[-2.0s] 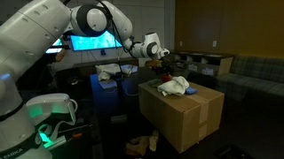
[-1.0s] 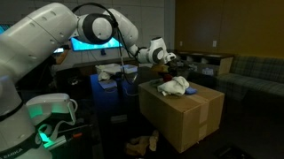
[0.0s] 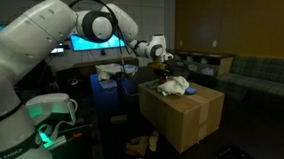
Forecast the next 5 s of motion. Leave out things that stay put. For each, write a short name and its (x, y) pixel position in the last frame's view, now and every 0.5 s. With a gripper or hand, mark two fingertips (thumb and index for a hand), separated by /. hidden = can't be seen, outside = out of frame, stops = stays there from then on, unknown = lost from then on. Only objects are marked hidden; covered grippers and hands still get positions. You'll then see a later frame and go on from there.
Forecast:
red and green plush toy: (158, 83) (147, 89) (136, 95) (127, 101) (126, 109) (125, 116) (130, 121) (134, 127) stops
human hand: outside outside outside (38, 42)/(41, 42) (39, 46)/(42, 46) (40, 49)/(43, 50) (39, 49)/(43, 50) (39, 50)/(42, 50) (41, 51)/(44, 52) (43, 55)/(47, 56) (44, 57)/(47, 58)
gripper: (163, 81)/(161, 81) (149, 84)/(147, 83) (139, 88)/(137, 87) (132, 97)/(130, 97) (129, 108)/(128, 107) (132, 111)/(129, 109) (135, 112)/(127, 106) (131, 111)/(124, 105) (125, 112)/(119, 106) (123, 113)/(119, 107) (120, 116)/(117, 109)

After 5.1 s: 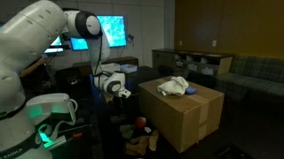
gripper: (119, 116)/(116, 109) (116, 117)/(113, 110) (116, 118)/(114, 112) (121, 118)/(119, 112) (124, 120)/(121, 113) (127, 123)/(123, 116) (129, 122)/(124, 115) (127, 121)/(122, 114) (126, 121)/(121, 114) (124, 121)/(119, 114) (122, 122)/(118, 115)

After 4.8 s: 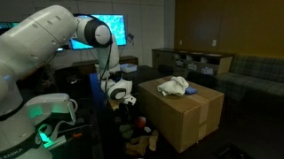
dark grey eraser block: (122, 120) (122, 120) (121, 117) (122, 111) (121, 102) (121, 91) (129, 87) (140, 84) (150, 82) (156, 83) (160, 84)
human hand: outside outside outside outside (36, 37)/(39, 38) (40, 34)/(44, 34) (46, 33)/(49, 34) (52, 34)/(55, 35) (56, 35)/(60, 36) (60, 37)/(63, 37) (61, 38)/(64, 38)
gripper: (123, 121)/(118, 114) (122, 123)/(118, 116) (121, 120)/(118, 116) (122, 114)/(119, 109) (122, 104)/(119, 100) (121, 92)/(117, 89) (127, 85)/(124, 82) (142, 83)/(138, 80) (155, 83)/(150, 81) (160, 84)/(155, 82) (162, 85)/(156, 83)

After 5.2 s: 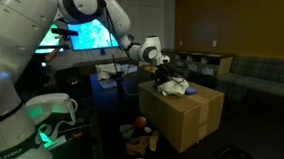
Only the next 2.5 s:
human hand: (61, 38)/(64, 39) (59, 35)/(63, 36) (51, 30)/(55, 31) outside outside outside
gripper: (163, 86)/(157, 84) (165, 85)/(157, 82) (162, 81)/(153, 78) (156, 79)/(147, 76) (143, 78)/(135, 75) (124, 82)/(120, 78)

